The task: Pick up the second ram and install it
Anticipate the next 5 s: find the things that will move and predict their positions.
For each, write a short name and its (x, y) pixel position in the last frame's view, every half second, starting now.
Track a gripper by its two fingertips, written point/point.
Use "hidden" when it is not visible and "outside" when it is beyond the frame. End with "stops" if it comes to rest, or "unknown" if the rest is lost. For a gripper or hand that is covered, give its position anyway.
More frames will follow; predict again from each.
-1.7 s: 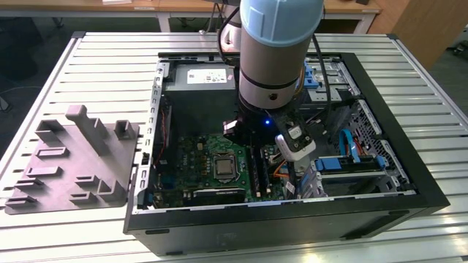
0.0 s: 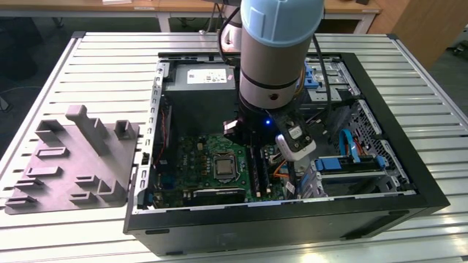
gripper: (258, 154)/(258, 154) (257, 152)/(257, 152) (257, 150)/(257, 150) (257, 149)/(257, 149) (256, 146)/(256, 146) (256, 144)/(256, 144) (255, 140)/(255, 140) (255, 138)/(255, 138) stops

